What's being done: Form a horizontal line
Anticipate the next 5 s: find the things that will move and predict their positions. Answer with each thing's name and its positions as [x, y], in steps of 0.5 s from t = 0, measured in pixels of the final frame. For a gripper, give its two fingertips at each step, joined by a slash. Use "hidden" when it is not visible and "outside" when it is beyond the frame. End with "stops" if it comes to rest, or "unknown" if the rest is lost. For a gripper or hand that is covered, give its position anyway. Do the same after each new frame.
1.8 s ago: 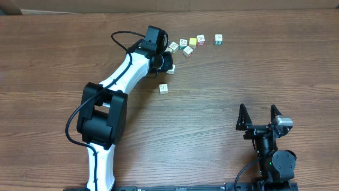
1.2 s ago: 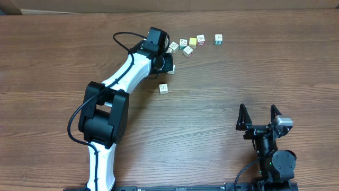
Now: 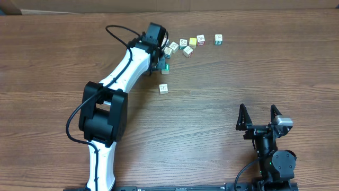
robot's left gripper: [154, 63]/[154, 63] [157, 61]/[167, 60] [161, 63]/[174, 63] [161, 67]/[171, 67] [154, 65]/[176, 65] [159, 66]/[170, 66] [160, 66]/[169, 66] [161, 66]/[168, 67] [162, 66]/[167, 66] [166, 68]/[171, 68] [172, 75]/[177, 74]

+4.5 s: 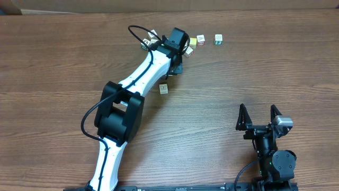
wooden block with green letter face: [169, 71] hidden hidden hidden hidden hidden hidden hidden [173, 85] hidden hidden
robot's left gripper: [166, 68]/[171, 68] [172, 75]/[177, 74] [173, 81]/[177, 80] [172, 82]/[177, 82] [171, 83]/[177, 82] [170, 84]/[176, 83] [170, 84]/[177, 83] [169, 79]/[177, 78] [175, 71]/[175, 71] [175, 77]/[175, 77] [180, 77]/[180, 77]

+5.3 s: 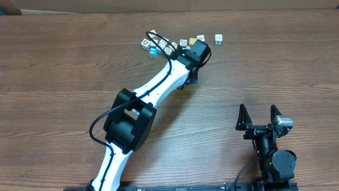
robot's left gripper: [180, 77]/[180, 77] [179, 80]/[179, 80] [177, 83]/[177, 83] [179, 74]/[179, 74] [171, 71]/[171, 71] [170, 75]/[170, 75] [170, 78]/[170, 78] [171, 76]/[171, 76] [170, 78]/[170, 78] [171, 79]/[171, 79] [173, 73]/[173, 73]

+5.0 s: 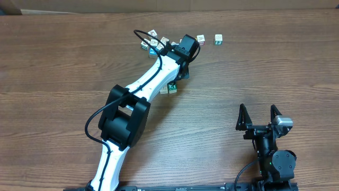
robot's left gripper: [173, 73]/[173, 73] [183, 81]/[183, 81] [181, 84]/[181, 84] [178, 83]/[178, 83] [177, 83]/[177, 83] [176, 83]/[176, 83] [177, 77]/[177, 77] [153, 72]/[169, 71] [167, 81]/[167, 81] [183, 99]/[183, 99] [176, 95]/[176, 95]

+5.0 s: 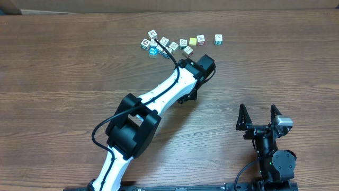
robot's left gripper: [176, 95]/[176, 95] [172, 96]/[172, 96] [172, 96]/[172, 96] [172, 95]/[172, 95] [172, 95]/[172, 95] [171, 95]/[171, 95] [171, 95]/[171, 95] [170, 94]/[170, 94] [178, 83]/[178, 83] [169, 69]/[169, 69] [169, 75]/[169, 75]

